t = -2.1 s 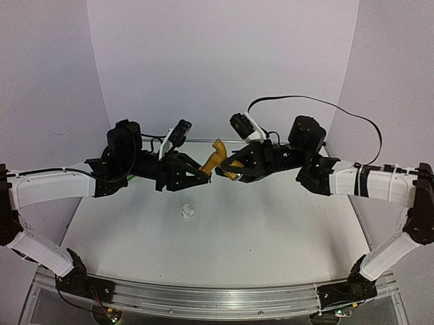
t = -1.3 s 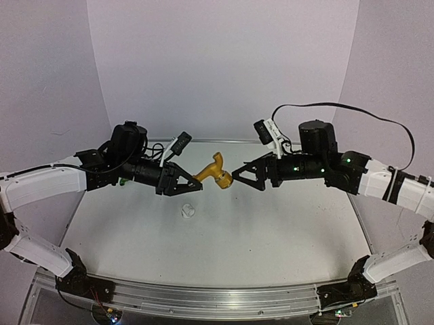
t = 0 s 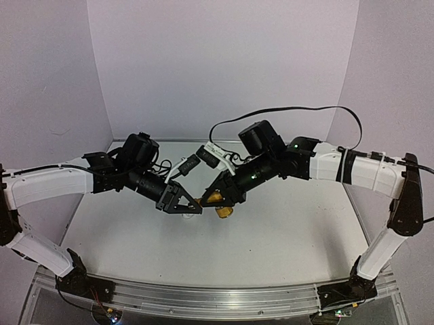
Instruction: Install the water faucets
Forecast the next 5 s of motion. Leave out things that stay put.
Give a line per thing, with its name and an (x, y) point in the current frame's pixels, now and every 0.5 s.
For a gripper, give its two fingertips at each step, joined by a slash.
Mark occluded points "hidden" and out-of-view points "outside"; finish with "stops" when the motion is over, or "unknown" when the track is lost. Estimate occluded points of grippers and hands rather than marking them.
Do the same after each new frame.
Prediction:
orange faucet: (218, 202) (218, 205) (232, 210) (249, 209) (257, 212) (259, 218) (262, 215) (261, 209) (255, 191) (229, 166) (222, 161)
white pipe elbow fitting: (188, 211) (188, 211) (188, 211) (188, 211) (188, 211) (188, 211) (188, 211) (189, 197) (189, 155) (184, 158) (184, 147)
left gripper: (201, 213)/(201, 209) (201, 214)/(201, 210) (196, 201)/(196, 198) (182, 198)/(188, 193) (171, 207)/(190, 201) (176, 207)/(201, 198) (180, 212)/(201, 205) (186, 199)/(198, 194) (197, 154)/(201, 150) (196, 158)/(197, 153) (193, 144)/(195, 139)
right gripper: (201, 204)/(205, 192) (203, 208)/(207, 195) (220, 212)/(225, 201) (239, 209)/(244, 200) (246, 211)/(252, 202) (248, 216)/(254, 208) (252, 214)/(258, 206) (252, 209)/(258, 200) (245, 192)/(249, 182) (221, 172)/(221, 158) (214, 166)/(215, 152)

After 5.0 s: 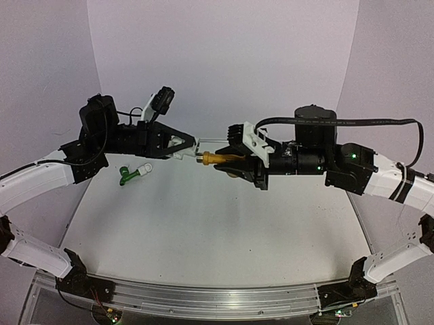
orange faucet: (222, 161) (223, 157) (224, 155) (224, 154) (222, 154) (217, 153) (215, 154) (215, 156) (213, 150) (211, 147) (211, 139)
white pipe elbow fitting: (184, 147) (183, 147) (183, 147) (183, 147) (184, 148) (179, 144) (177, 144) (177, 146) (174, 139) (172, 134) (172, 123)
left gripper: (193, 144)/(195, 139) (193, 144)/(195, 138) (193, 144)/(195, 138) (194, 144)/(195, 138) (195, 144)/(196, 139) (190, 141)/(192, 136) (187, 142)/(188, 136) (188, 145)/(188, 138) (185, 141)/(189, 130) (182, 139)/(187, 125) (181, 134)/(186, 115)
right gripper: (214, 167)/(215, 152) (214, 162)/(216, 148) (214, 160)/(216, 145) (214, 160)/(216, 145) (212, 159)/(215, 144) (207, 157)/(210, 143) (205, 157)/(208, 144) (204, 159)/(207, 146) (201, 152)/(207, 140) (199, 148)/(205, 136) (199, 139)/(205, 128)

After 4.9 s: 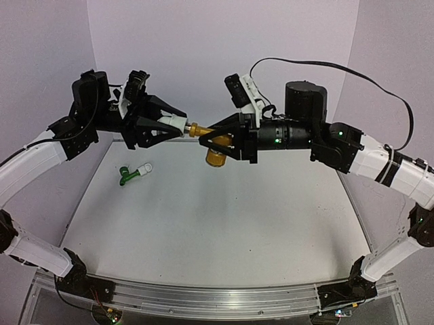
orange faucet: (211, 139) (210, 134) (208, 128) (212, 137) (216, 147) (223, 140) (212, 116) (212, 129) (215, 144) (214, 150) (214, 157)
white pipe elbow fitting: (172, 123) (169, 119) (166, 117) (174, 128) (182, 140) (186, 137) (179, 124) (178, 137) (179, 147) (178, 151) (177, 155)
left gripper: (182, 134)/(186, 116) (180, 131)/(184, 109) (179, 128)/(181, 106) (185, 139)/(188, 120) (191, 149)/(195, 134) (198, 146)/(198, 129) (192, 124)/(191, 115) (189, 139)/(191, 127) (189, 153)/(193, 137) (188, 158)/(192, 142) (188, 163)/(192, 146)
right gripper: (199, 140)/(205, 129) (198, 133)/(205, 123) (196, 123)/(205, 115) (198, 123)/(205, 125) (201, 122)/(205, 136) (251, 114)/(254, 133) (281, 127)/(290, 123) (257, 154)/(268, 125) (237, 163)/(245, 132) (225, 164)/(230, 141) (213, 164)/(216, 150)

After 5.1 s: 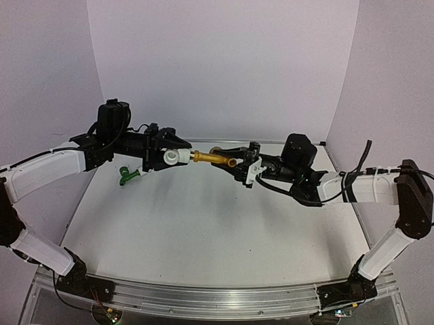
orange faucet: (214, 158) (215, 153) (212, 138) (205, 140) (204, 130) (198, 119) (198, 124) (221, 161) (222, 169) stops
white pipe elbow fitting: (177, 156) (179, 149) (173, 126) (166, 136) (167, 130) (168, 130) (169, 135) (187, 162) stops
left gripper: (188, 163)/(192, 146) (189, 151)/(193, 138) (186, 136)/(187, 118) (177, 143)/(176, 127) (180, 138)/(177, 121) (179, 128)/(180, 122) (176, 136)/(180, 124) (196, 168)/(200, 153) (195, 174)/(200, 157) stops
right gripper: (211, 164)/(214, 151) (212, 158)/(216, 146) (210, 139)/(220, 130) (198, 127)/(208, 138) (244, 121)/(249, 138) (262, 135)/(276, 125) (256, 157)/(267, 129) (234, 181)/(236, 146) (221, 181)/(221, 158) (218, 178)/(219, 165) (218, 173)/(220, 164)

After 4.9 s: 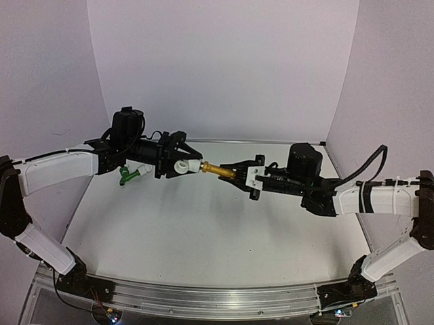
orange faucet: (220, 171) (220, 169) (220, 167) (220, 165) (224, 147) (228, 142) (227, 152) (227, 161) (226, 169) (222, 161) (218, 154)
white pipe elbow fitting: (187, 166) (187, 161) (187, 156) (186, 152) (189, 145) (193, 146) (194, 153) (194, 160) (194, 165) (190, 153) (186, 141)
left gripper: (196, 171)/(203, 157) (196, 168)/(201, 152) (196, 166)/(200, 147) (197, 163)/(199, 143) (200, 152)/(203, 135) (203, 153)/(208, 137) (204, 161)/(208, 145) (204, 170)/(209, 154) (204, 176)/(209, 159) (201, 164)/(204, 146) (197, 152)/(199, 133)
right gripper: (218, 177)/(220, 165) (217, 163)/(219, 161) (216, 148)/(219, 157) (216, 135)/(218, 154) (249, 155)/(259, 148) (267, 175)/(280, 146) (251, 175)/(257, 151) (234, 174)/(234, 155) (220, 175)/(220, 163) (214, 162)/(214, 158) (207, 148)/(209, 152)

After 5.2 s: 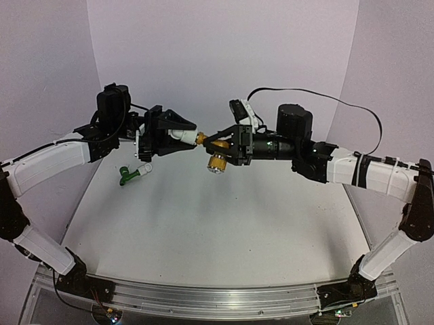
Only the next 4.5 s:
orange faucet: (216, 150) (217, 156) (217, 161) (216, 170) (215, 177) (216, 174) (214, 164) (205, 155) (211, 162) (224, 157)
white pipe elbow fitting: (184, 135) (183, 148) (182, 161) (180, 172) (180, 178) (182, 174) (181, 158) (174, 138) (184, 138) (197, 141)
left gripper: (195, 147)/(197, 127) (194, 159)/(197, 140) (194, 171)/(197, 153) (192, 182)/(197, 165) (191, 189)/(196, 171) (194, 185)/(199, 167) (194, 165)/(198, 149) (190, 139)/(192, 125) (199, 141)/(202, 127) (213, 136)/(215, 128)
right gripper: (203, 142)/(207, 150) (217, 159)/(221, 147) (230, 175)/(234, 145) (230, 187)/(230, 152) (217, 190)/(212, 168) (211, 185)/(207, 172) (207, 170)/(207, 160) (199, 151)/(206, 142) (216, 146)/(228, 138) (242, 135)/(251, 130)

